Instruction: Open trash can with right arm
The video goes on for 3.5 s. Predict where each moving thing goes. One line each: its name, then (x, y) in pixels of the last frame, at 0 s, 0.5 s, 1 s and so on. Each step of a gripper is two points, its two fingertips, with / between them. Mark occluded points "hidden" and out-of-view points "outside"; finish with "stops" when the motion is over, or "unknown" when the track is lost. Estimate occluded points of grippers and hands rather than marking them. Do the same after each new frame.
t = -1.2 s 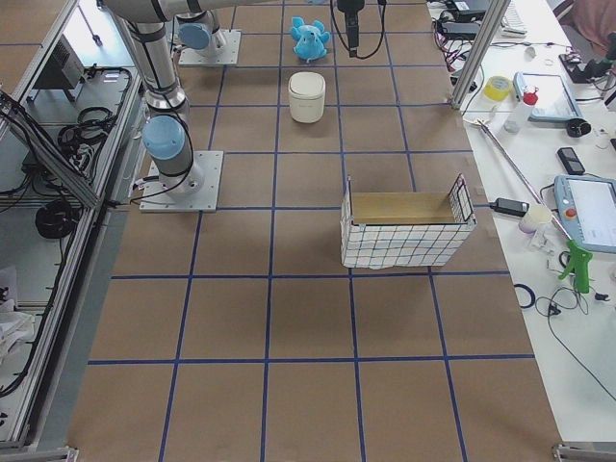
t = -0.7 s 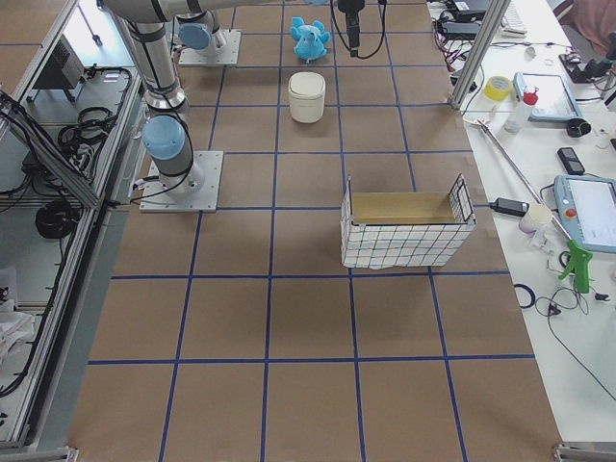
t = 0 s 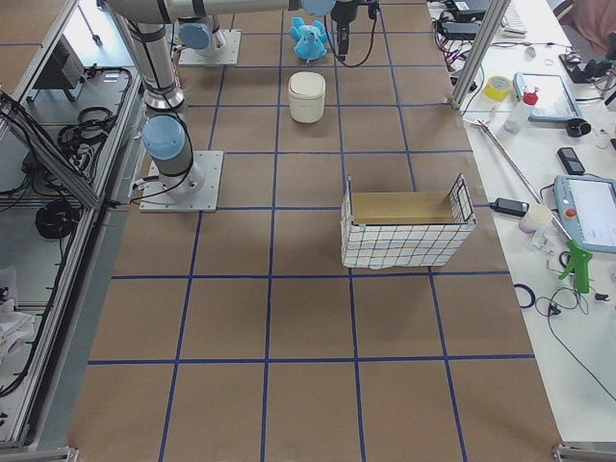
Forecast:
cream trash can lid: (307, 83) (307, 83) (307, 83) (306, 83) (306, 72) stops
black robot gripper: (342, 61)/(344, 61) (321, 75)/(323, 75) (310, 84)/(312, 84) (305, 89)/(307, 89) (316, 76)/(318, 76) (325, 70)/(327, 70) (332, 69)/(333, 69) (339, 68)/(340, 68)

